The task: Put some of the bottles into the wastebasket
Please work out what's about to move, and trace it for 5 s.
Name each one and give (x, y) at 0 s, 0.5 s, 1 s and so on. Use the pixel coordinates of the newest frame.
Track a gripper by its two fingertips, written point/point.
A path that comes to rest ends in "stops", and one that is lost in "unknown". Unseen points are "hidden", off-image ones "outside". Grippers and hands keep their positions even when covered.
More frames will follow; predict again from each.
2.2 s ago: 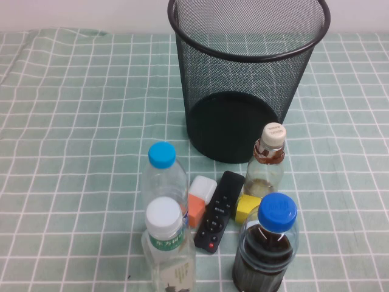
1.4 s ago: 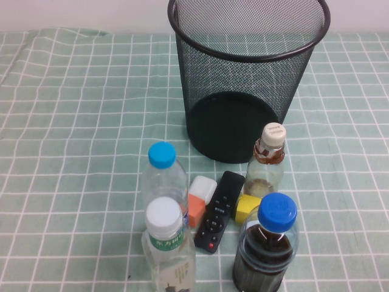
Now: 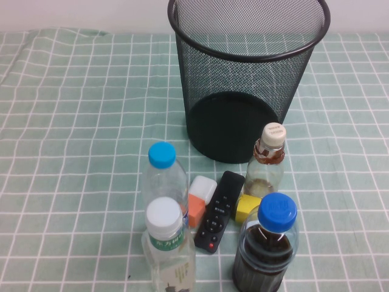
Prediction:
clear bottle with white cap and green label: (170, 253) (170, 253) (170, 253) (169, 253) (168, 252) (156, 249) (95, 238) (78, 117) hidden (218, 2) (219, 25)
left gripper: outside outside outside (129, 209)/(172, 253) (140, 206)/(182, 233) (138, 201)/(180, 215) (85, 185)/(131, 200) outside outside outside (222, 2)/(242, 9)

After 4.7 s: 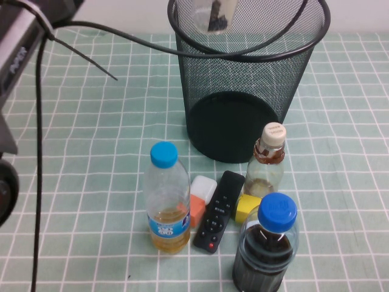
clear bottle with white cap and green label: (218, 2) (219, 40) (223, 74) (229, 83) (235, 98) (238, 103) stops
left gripper: outside (222, 2)/(242, 9) (230, 19)/(246, 26) outside outside outside (0, 195)/(4, 217) (0, 200)/(3, 222) outside (0, 249)/(5, 271) (0, 249)/(5, 271)

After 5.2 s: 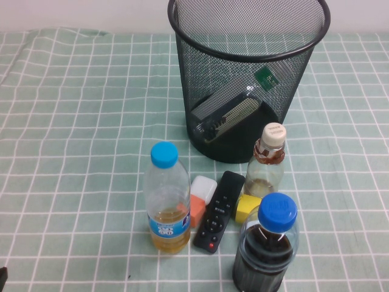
small bottle with cream cap and brown neck label: (266, 165) (266, 165) (266, 165) (266, 165) (266, 165) (266, 165) (266, 165) (266, 165) (266, 164) (284, 160) (355, 147)
right gripper: outside outside outside outside (308, 119)/(340, 106) (290, 123)/(321, 111) (269, 127)/(290, 115) (259, 138)/(276, 123) (254, 148)/(269, 129) (273, 140)/(287, 121) (339, 118)/(359, 98)

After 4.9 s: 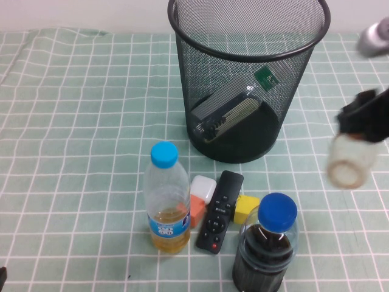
small bottle with cream cap and brown neck label: (355, 147) hidden (232, 24) (211, 75) (241, 85) stops
right gripper: (339, 118)/(359, 98) outside (235, 2)/(244, 0) (251, 1)/(267, 0) outside outside outside outside outside outside outside

